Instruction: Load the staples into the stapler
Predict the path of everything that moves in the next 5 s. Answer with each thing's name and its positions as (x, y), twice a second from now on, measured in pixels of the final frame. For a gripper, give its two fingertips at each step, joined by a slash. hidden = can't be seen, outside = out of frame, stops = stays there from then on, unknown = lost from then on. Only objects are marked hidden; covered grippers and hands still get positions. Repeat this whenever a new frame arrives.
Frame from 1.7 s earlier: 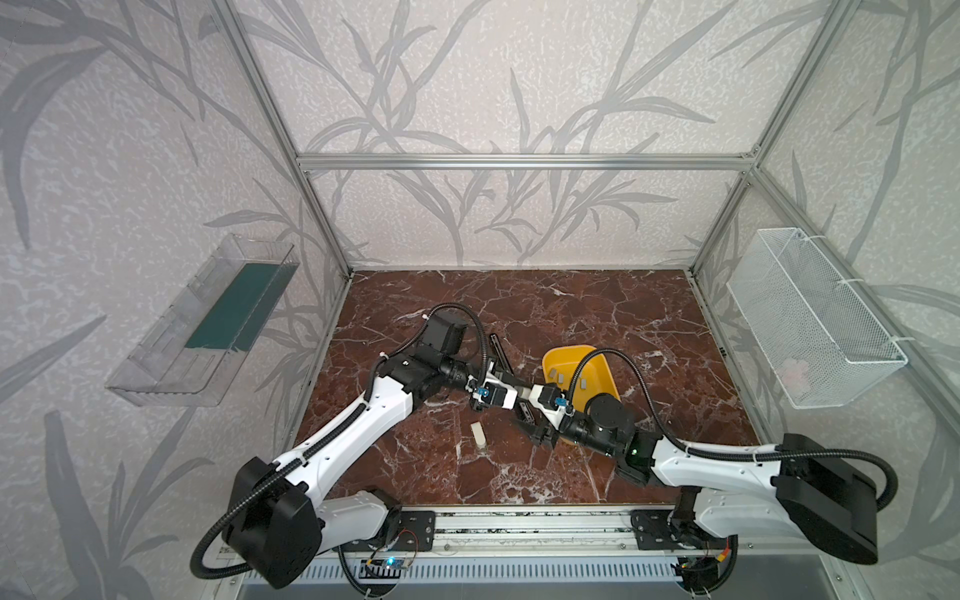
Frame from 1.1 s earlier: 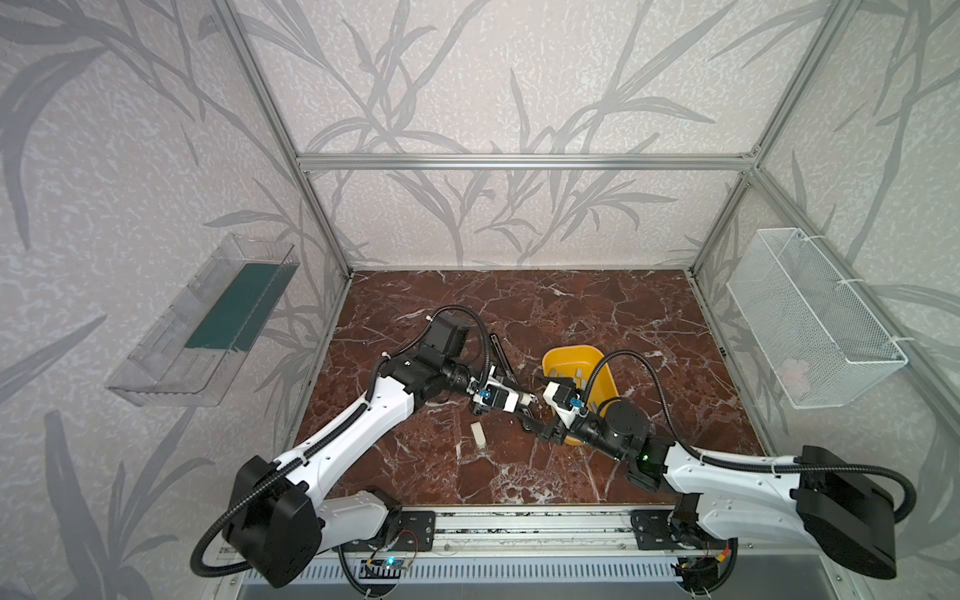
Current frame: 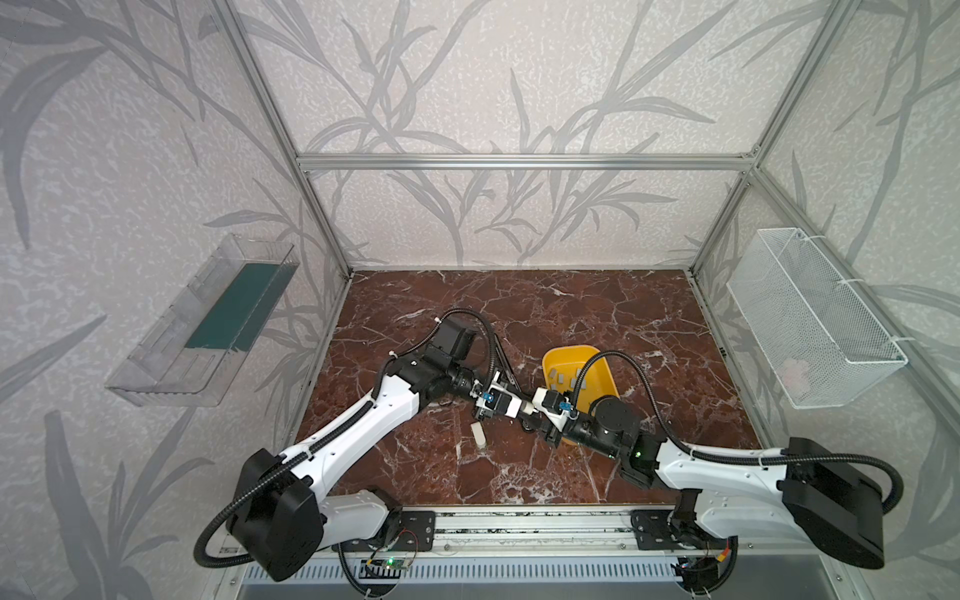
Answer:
robot's left gripper: (535, 406)/(531, 416) (532, 390)/(527, 408) (484, 329)/(489, 353) (478, 319)/(485, 343) (480, 321)/(486, 345) (482, 322)/(487, 346) (483, 324)/(488, 348) (483, 326)/(488, 350) (487, 336)/(489, 358) (486, 398)/(478, 418) (486, 440)/(471, 456)
robot's right gripper: (514, 409)/(522, 393) (513, 405)/(519, 394) (495, 410)/(502, 400) (491, 414)/(499, 406) (495, 414)/(504, 408) (499, 420)/(509, 415) (499, 419)/(509, 415) (496, 420)/(514, 410) (521, 391)/(542, 380) (537, 379)/(559, 371) (532, 382)/(554, 374)

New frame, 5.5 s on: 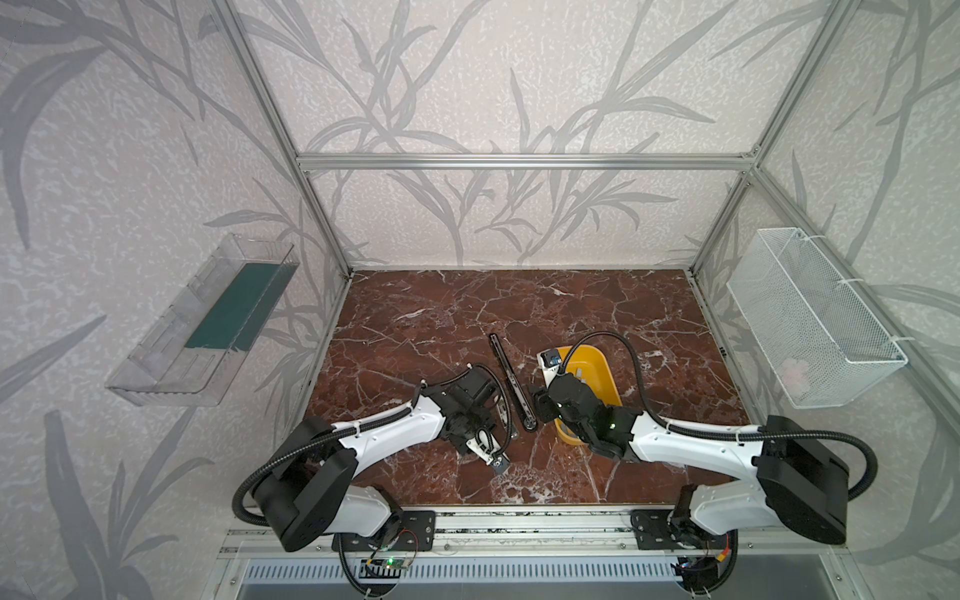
robot's left gripper: (492, 432)/(479, 444) (496, 429)/(483, 441) (492, 433)/(486, 439) (501, 415)/(495, 423) (520, 376)/(518, 385) (526, 379)/(524, 389) (525, 381)/(524, 390) (520, 378)/(519, 388) (526, 379)/(525, 389) (525, 373)/(524, 383) (528, 380)/(527, 390)

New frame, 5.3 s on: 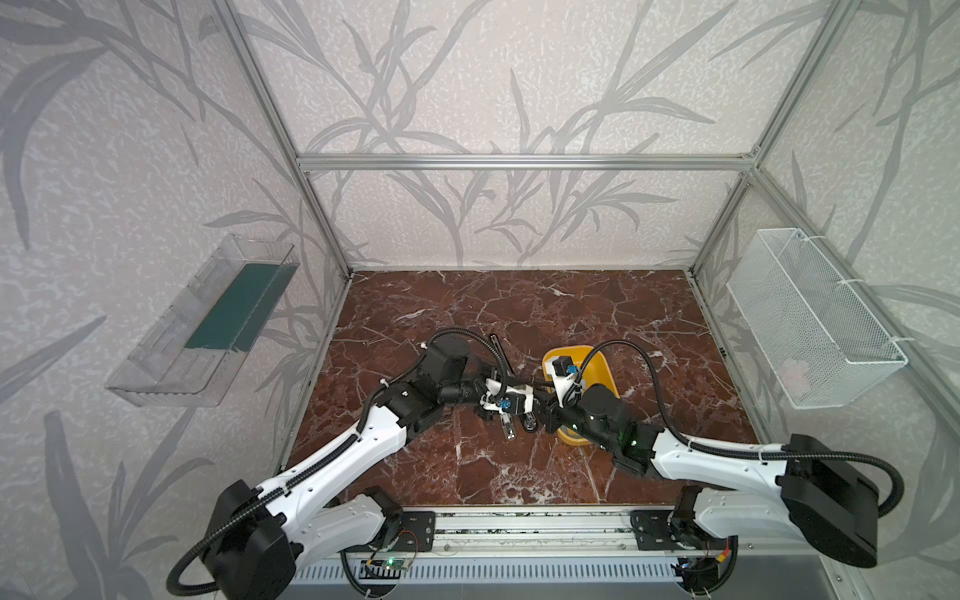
small beige stapler: hidden hidden (520, 414) (521, 419) (518, 420) (518, 420) hidden hidden (485, 429) stops
robot's left gripper: (531, 386)/(530, 396) (523, 378)/(523, 389) (523, 391)/(521, 402) (524, 406)/(522, 417) (526, 408)/(523, 418) (526, 405)/(523, 417) (501, 334)/(510, 358) (442, 296)/(462, 311) (443, 296)/(462, 311) (444, 296)/(464, 312) (450, 302)/(468, 317)
robot's right gripper: (523, 391)/(533, 384) (522, 399)/(544, 378) (511, 422)/(530, 388) (510, 421)/(526, 391) (506, 413)/(514, 398) (506, 412)/(512, 401) (500, 402)/(507, 394) (482, 430)/(491, 423) stops

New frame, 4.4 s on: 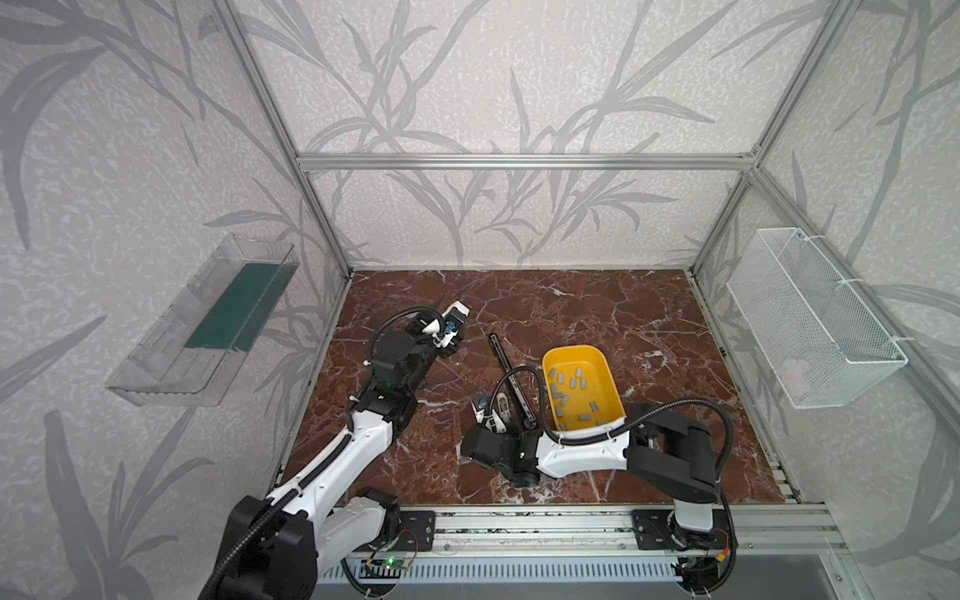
robot's left gripper: (444, 296)/(464, 312) (449, 300)/(467, 316) (455, 303)/(472, 319) (438, 290)/(474, 317) (412, 257)/(450, 249) (414, 342)/(447, 322) (380, 402)/(417, 382) (380, 411)/(419, 393) stops
robot's right gripper: (481, 433)/(490, 428) (479, 431)/(489, 427) (475, 435)/(492, 426) (466, 431)/(501, 409) (528, 390)/(567, 387) (579, 399)/(613, 394) (583, 416)/(611, 411) (578, 423)/(605, 419) (567, 437)/(591, 432) (557, 446)/(581, 439) (556, 444)/(580, 437)

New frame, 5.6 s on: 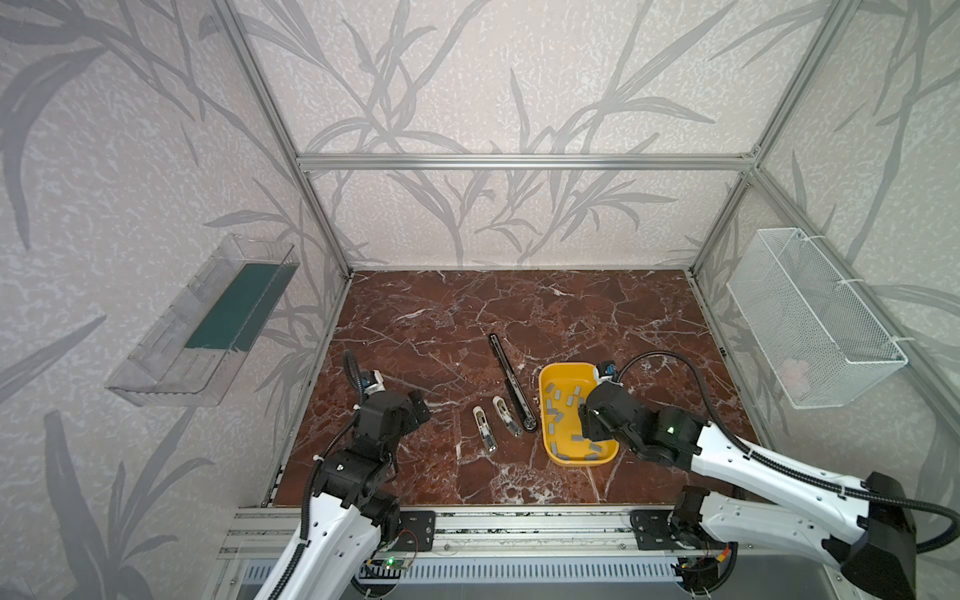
robot's left gripper: (381, 410)/(419, 393) (386, 408)/(424, 393) (388, 406)/(426, 391) (389, 405)/(427, 391) (391, 404)/(428, 391) (391, 405)/(429, 391) (391, 405)/(429, 391) (391, 404)/(429, 391) (391, 404)/(429, 391) (412, 405)/(444, 396) (403, 390)/(438, 379)
robot's right gripper: (579, 412)/(606, 409) (581, 409)/(608, 406) (573, 405)/(594, 403) (569, 394)/(586, 394) (569, 385)/(583, 386) (572, 385)/(580, 387) (571, 386)/(580, 387) (573, 386)/(577, 387) (579, 387)/(583, 387) (578, 396)/(583, 396) (559, 420)/(563, 419)

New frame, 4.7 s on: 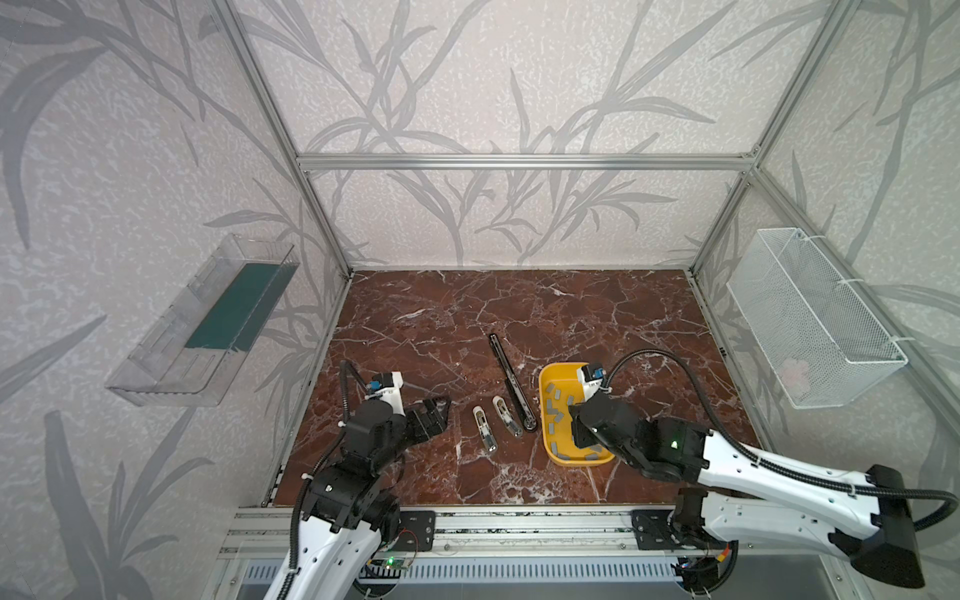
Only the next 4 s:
robot's left gripper: (419, 409)/(450, 398) (395, 398)/(433, 387) (399, 416)/(436, 403) stops
robot's right gripper: (571, 408)/(575, 407) (548, 428)/(552, 426) (508, 431)/(511, 428) (489, 428)/(493, 425) (479, 426)/(483, 423) stops

